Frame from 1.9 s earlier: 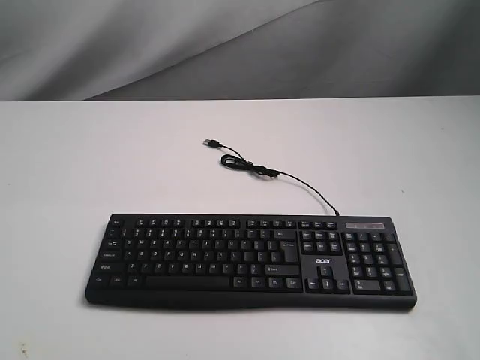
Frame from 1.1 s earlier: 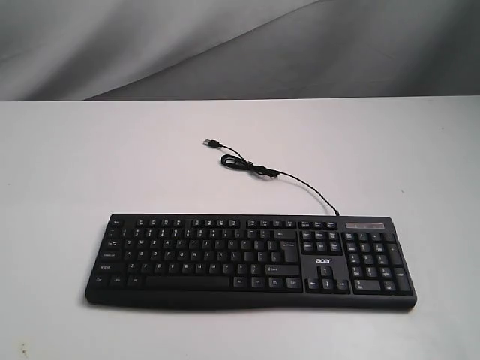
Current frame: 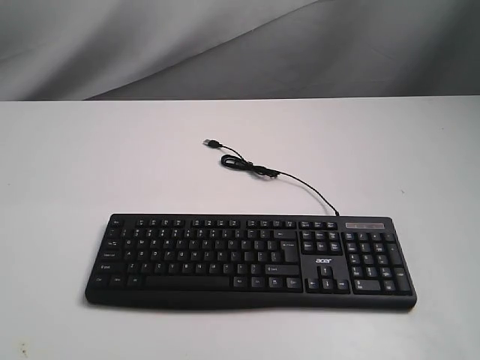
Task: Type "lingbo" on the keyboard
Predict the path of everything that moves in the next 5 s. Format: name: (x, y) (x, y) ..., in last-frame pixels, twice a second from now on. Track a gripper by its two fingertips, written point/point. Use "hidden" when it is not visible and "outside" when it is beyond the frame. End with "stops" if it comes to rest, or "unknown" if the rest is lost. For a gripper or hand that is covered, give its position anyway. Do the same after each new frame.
robot's right gripper: outside outside outside outside outside outside outside outside (396, 55)/(396, 55) (262, 88)/(262, 88) (183, 162)/(183, 162)

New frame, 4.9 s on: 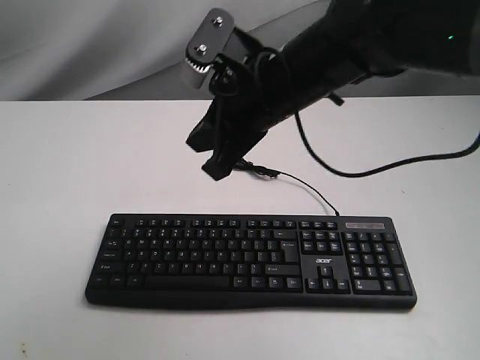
robot's right gripper: (193, 145)/(193, 145) (170, 208)/(170, 208) (188, 231)/(188, 231) (222, 239)/(222, 239) (227, 243)/(227, 243) (227, 247)/(227, 247) (227, 250)/(227, 250) (227, 250)/(227, 250) (228, 256)/(228, 256) (214, 242)/(214, 242) (209, 236)/(209, 236)

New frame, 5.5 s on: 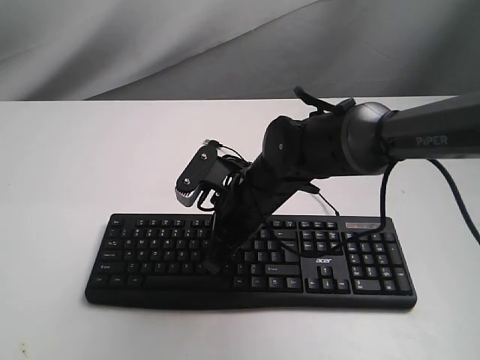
robot's right gripper: (213, 240)/(213, 240) (214, 243)/(214, 243) (206, 237)/(206, 237) (192, 254)/(192, 254) (193, 258)/(193, 258) (194, 262)/(194, 262) (195, 266)/(195, 266) (194, 267)/(194, 267) (173, 238)/(173, 238) (174, 250)/(174, 250) (175, 252)/(175, 252)

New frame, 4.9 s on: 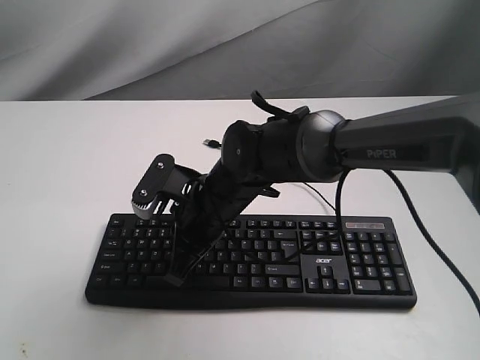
robot's right gripper: (175, 251)/(175, 251) (175, 251)/(175, 251) (175, 255)/(175, 255) (177, 255)/(177, 255) (181, 260)/(181, 260) (178, 261)/(178, 261) (179, 262)/(179, 262) (178, 266)/(178, 266) (207, 231)/(207, 231) (225, 241)/(225, 241) (227, 243)/(227, 243)

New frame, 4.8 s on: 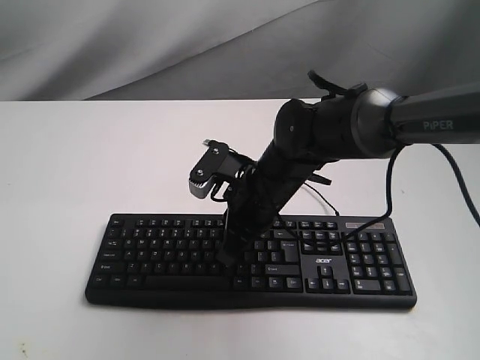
robot's right gripper: (227, 242)/(227, 242) (227, 244)/(227, 244) (227, 245)/(227, 245) (226, 246)/(226, 246) (217, 194)/(217, 194) (230, 68)/(230, 68) (336, 25)/(336, 25) outside outside outside outside

